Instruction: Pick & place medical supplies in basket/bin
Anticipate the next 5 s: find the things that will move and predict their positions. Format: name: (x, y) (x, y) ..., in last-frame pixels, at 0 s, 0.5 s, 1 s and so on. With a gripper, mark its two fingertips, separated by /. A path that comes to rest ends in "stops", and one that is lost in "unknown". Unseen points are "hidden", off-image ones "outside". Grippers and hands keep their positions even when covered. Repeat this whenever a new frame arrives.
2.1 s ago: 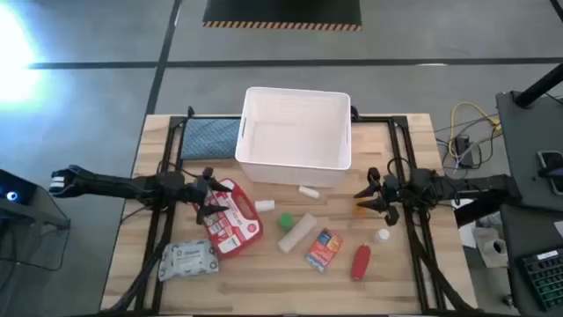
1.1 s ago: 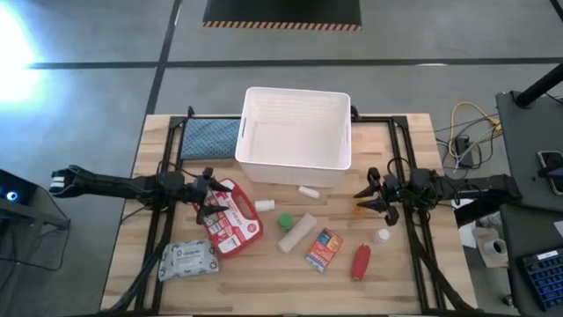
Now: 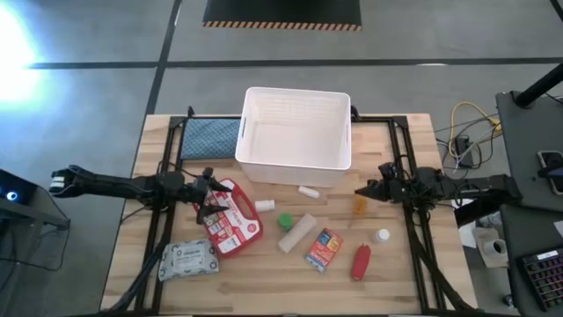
orange pill bottle: (360, 204) (360, 204) (360, 204) hidden hidden (360, 204) hidden hidden hidden (326, 181) (319, 174)
robot's right gripper: (356, 191)/(354, 191) (351, 198)/(350, 200) (351, 222)/(353, 223) (365, 221)/(368, 220) (353, 222)/(364, 219) (355, 209)/(371, 212) (357, 202)/(371, 207) (360, 201)/(371, 204) (356, 205)/(364, 205) (321, 204)/(327, 200) (318, 136)/(326, 132)

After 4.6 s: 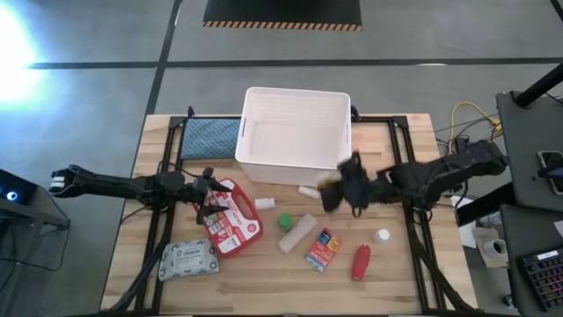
orange pill bottle: (326, 181) (318, 172) (310, 165) stops
robot's right gripper: (318, 182)/(324, 178) (317, 140)/(328, 136) (330, 164)/(344, 151) (365, 218)/(382, 208) (378, 242)/(396, 234) (374, 243)/(392, 238) (374, 238)/(392, 233) (375, 239)/(392, 234) (373, 240)/(391, 235) (375, 240)/(387, 237) (349, 232)/(356, 230)

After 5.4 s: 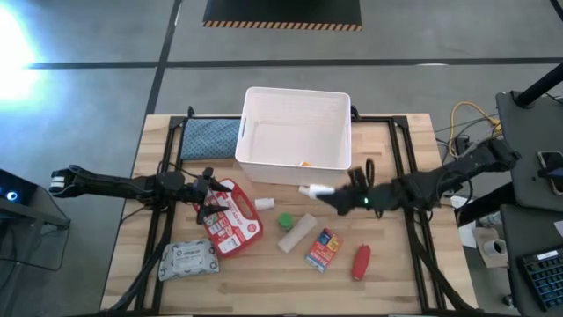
white pill bottle: (321, 191) (321, 180) (320, 169) hidden hidden hidden hidden hidden hidden hidden hidden
red bandage roll: (361, 262) (361, 262) (361, 262) (361, 262) (361, 262) (361, 262) (361, 262) (361, 263) (350, 243) (333, 189) (330, 131)
robot's right gripper: (315, 192)/(319, 190) (309, 129)/(317, 126) (299, 121)/(316, 105) (326, 172)/(341, 156) (356, 222)/(375, 210) (357, 250)/(379, 250) (353, 258)/(373, 258) (354, 261)/(368, 261) (348, 251)/(353, 251) (332, 153)/(334, 152) (328, 116)/(332, 116)

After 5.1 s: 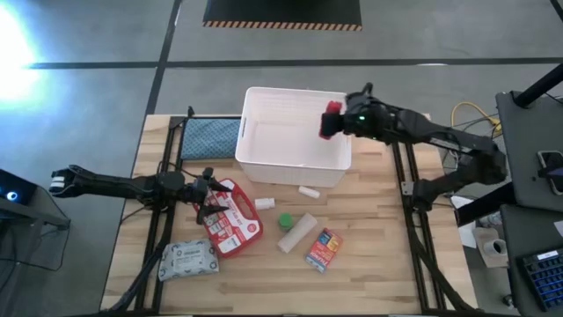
red bandage roll: (330, 120) (310, 136) (290, 153) (282, 159) stops
robot's left gripper: (231, 193)/(230, 208) (231, 193)/(230, 208) (231, 193)/(230, 208) (232, 188)/(231, 204) (232, 191)/(232, 199) (232, 187)/(225, 197) (232, 198)/(231, 212) (236, 203)/(234, 218) stops
robot's right gripper: (323, 119)/(327, 119) (303, 122)/(313, 118) (300, 130)/(315, 118) (325, 190)/(336, 173) (340, 233)/(346, 213) (327, 235)/(334, 216) (296, 228)/(302, 210) (290, 229)/(294, 210) (280, 231)/(285, 212) stops

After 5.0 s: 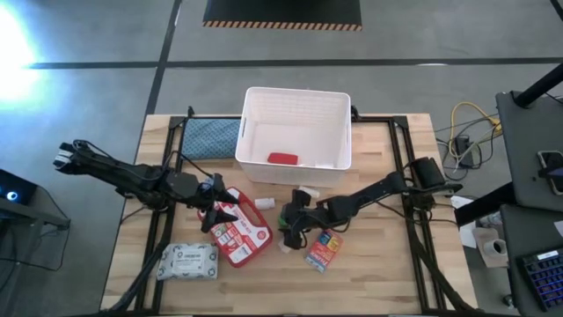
green-capped bottle: (285, 222) (285, 221) (282, 216) (296, 186) (310, 156) (316, 137) (318, 130) (318, 129) stops
robot's left gripper: (239, 203)/(238, 218) (237, 202)/(237, 216) (236, 201)/(237, 216) (236, 201)/(236, 216) (236, 204)/(235, 219) (236, 199)/(237, 214) (237, 196)/(238, 212) (235, 192)/(238, 207) stops
robot's right gripper: (278, 229)/(283, 211) (278, 227)/(283, 212) (275, 220)/(280, 209) (276, 133)/(286, 122) (289, 133)/(305, 115) (306, 213)/(320, 193) (315, 220)/(324, 213) (313, 206)/(316, 202) (303, 203)/(310, 193) (297, 204)/(303, 195) (308, 200)/(316, 192)

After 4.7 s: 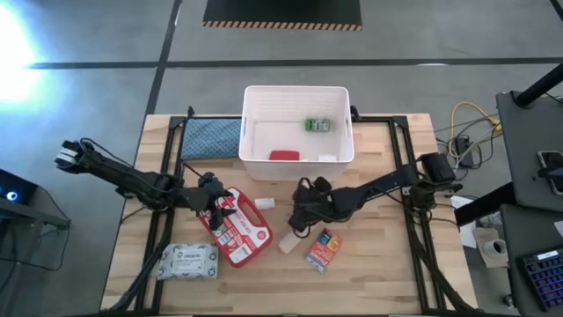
small white gauze roll: hidden (313, 188) (312, 188) (310, 191) (286, 198) (296, 169) (307, 140) stops
robot's left gripper: (232, 195)/(236, 210) (232, 195)/(236, 210) (232, 195)/(236, 209) (232, 195)/(236, 209) (232, 195)/(236, 209) (235, 194)/(239, 208) (238, 191)/(242, 206) (244, 189)/(250, 202) (240, 180)/(247, 195) (230, 197)/(235, 212) (215, 207)/(220, 221)
robot's right gripper: (294, 203)/(301, 194) (311, 197)/(318, 189) (312, 192)/(320, 186) (309, 194)/(314, 190) (287, 203)/(288, 202) (292, 131)/(294, 130) (285, 116)/(298, 109) (302, 167)/(309, 154) (307, 204)/(313, 191) (294, 229)/(298, 217) (284, 227)/(289, 216)

